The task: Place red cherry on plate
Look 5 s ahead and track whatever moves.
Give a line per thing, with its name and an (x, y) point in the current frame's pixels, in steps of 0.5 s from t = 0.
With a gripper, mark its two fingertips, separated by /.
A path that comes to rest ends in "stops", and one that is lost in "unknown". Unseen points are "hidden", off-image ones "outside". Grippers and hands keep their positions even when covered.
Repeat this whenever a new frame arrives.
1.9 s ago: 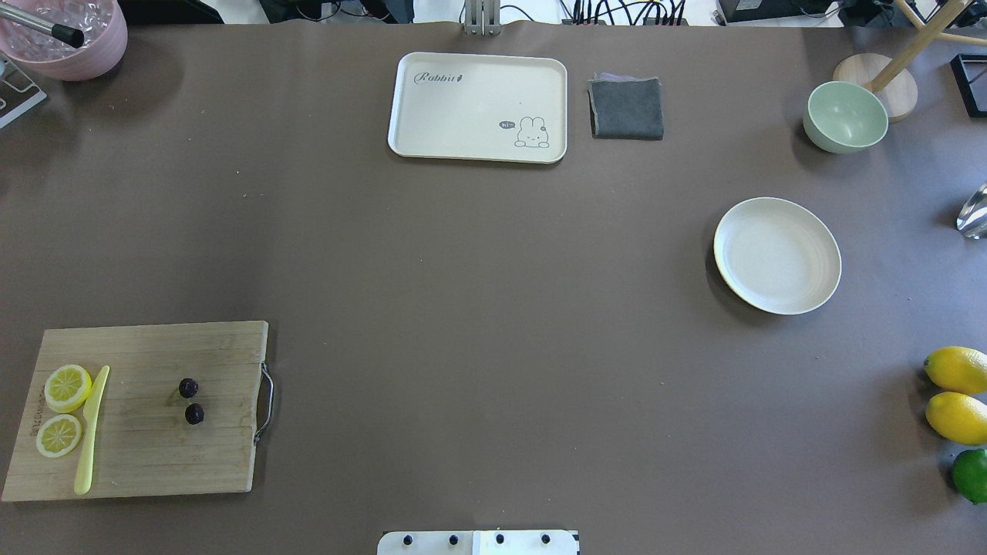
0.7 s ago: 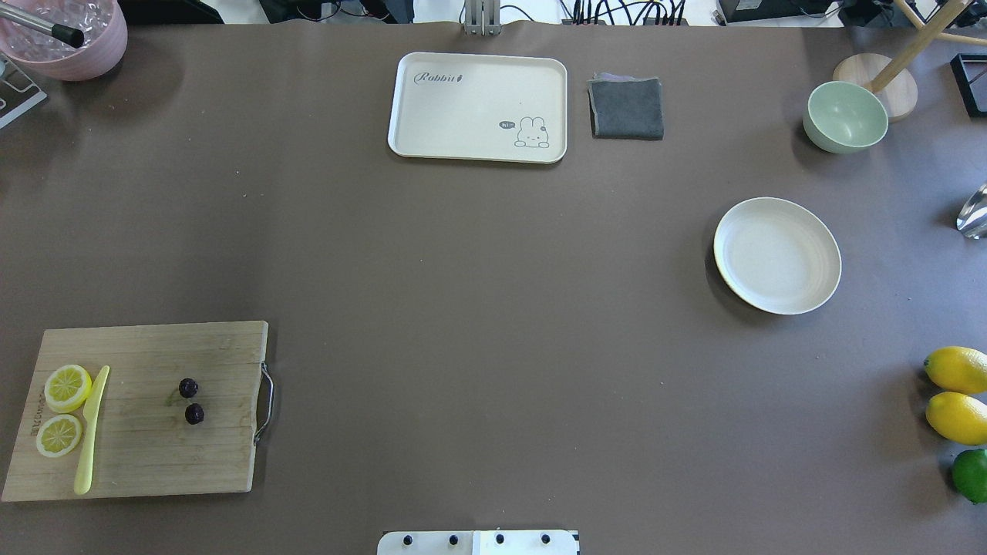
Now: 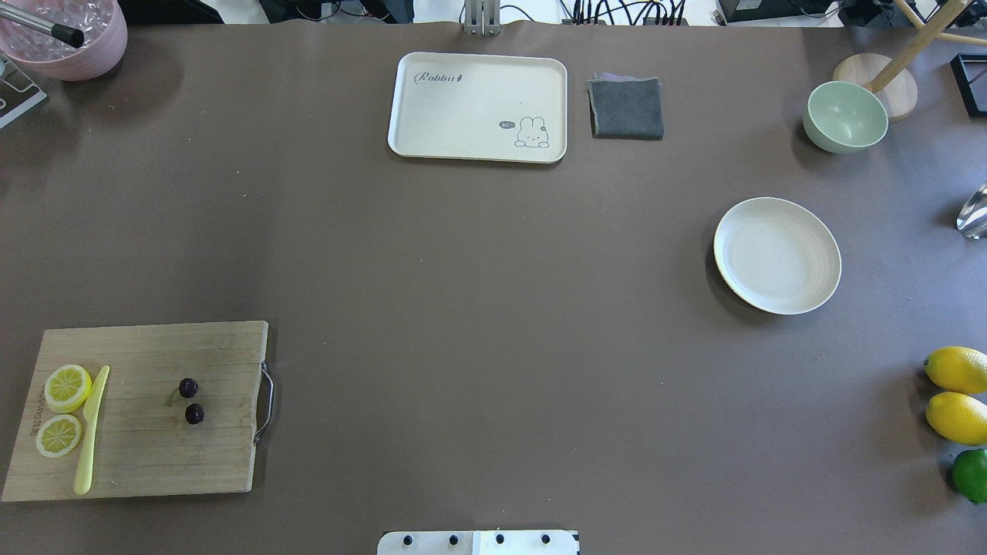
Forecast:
round cream plate: (777, 256) (777, 256) (777, 256) (777, 256) (777, 256) (777, 256) (777, 256) (763, 252) (733, 243) (616, 264) (538, 286)
robot's left gripper: outside outside outside outside outside outside outside outside outside outside/(5, 229) (99, 294)/(158, 277)
robot's right gripper: outside outside outside (943, 256)/outside (851, 225)/(892, 216) (817, 237)/(857, 226) (805, 246)/(842, 236) (817, 243)/(820, 242) (794, 229)/(795, 228) (673, 257)/(676, 257) (586, 291)/(588, 291)

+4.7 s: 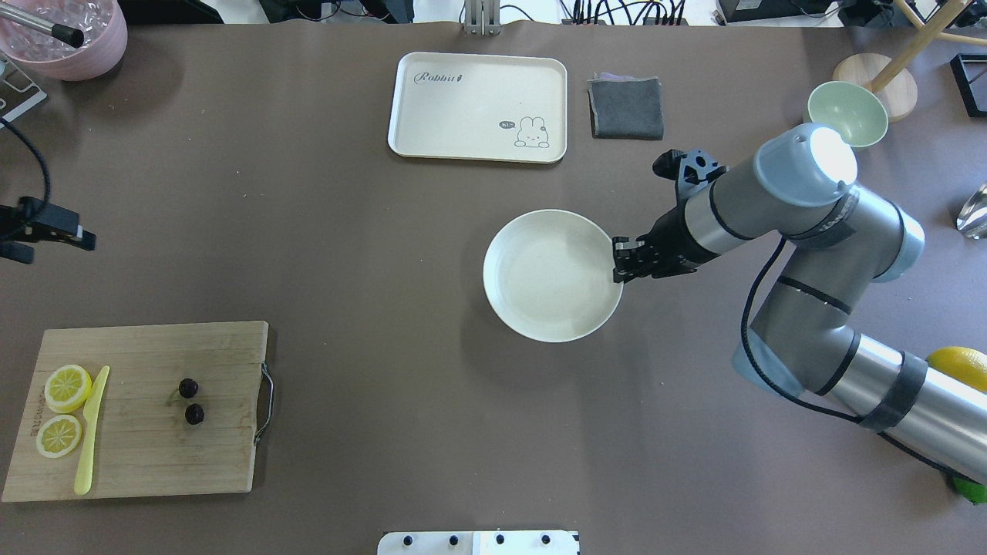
round cream plate: (552, 276) (524, 296) (499, 316) (493, 330) (489, 338) stops
pair of dark red cherries: (190, 401) (190, 401) (190, 401) (190, 401) (190, 401) (198, 402) (223, 402) (334, 351) (418, 334) (471, 332) (497, 328)
robot's left gripper: (33, 256)/(91, 245) (137, 327)/(195, 308) (152, 363)/(209, 348) (155, 373)/(206, 360) (162, 381)/(207, 371) (178, 390)/(203, 385) (211, 377)/(219, 375) (315, 327)/(323, 325) (410, 305)/(417, 303) (460, 307)/(467, 304) (467, 313)/(501, 305)
robot's right gripper: (617, 276)/(619, 277) (575, 298)/(577, 298) (563, 317)/(565, 317) (552, 329)/(555, 329) (539, 315)/(561, 317) (536, 293)/(588, 299) (557, 255)/(609, 265) (604, 214)/(655, 225) (643, 201)/(694, 211) (708, 195)/(759, 199) (778, 201)/(828, 202)

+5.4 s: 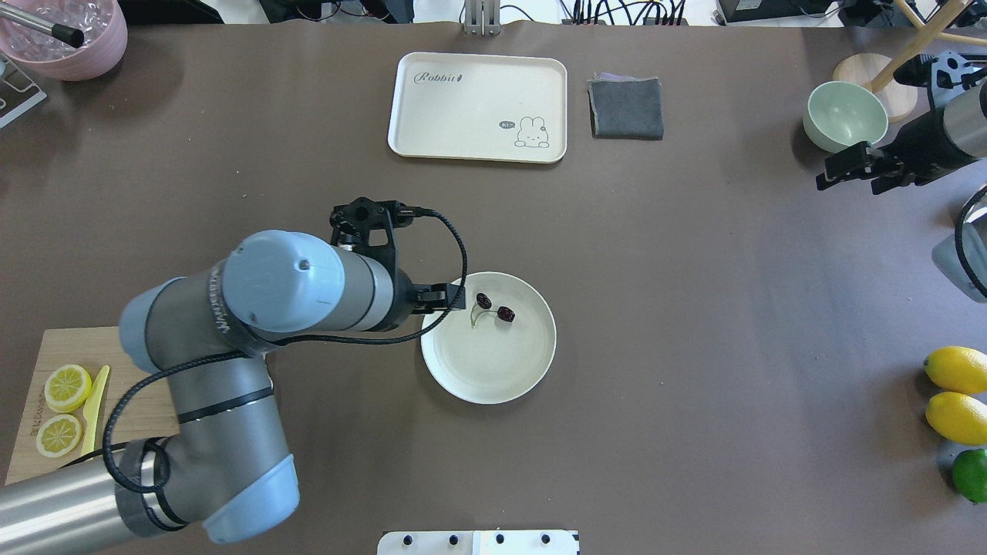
robot's left gripper: (389, 304)/(450, 301) (230, 242)/(288, 254) outside/(12, 210) outside outside outside outside outside stops
robot's right gripper: (819, 185)/(870, 188) (889, 176)/(943, 179) (980, 186)/outside outside outside outside outside outside outside outside outside

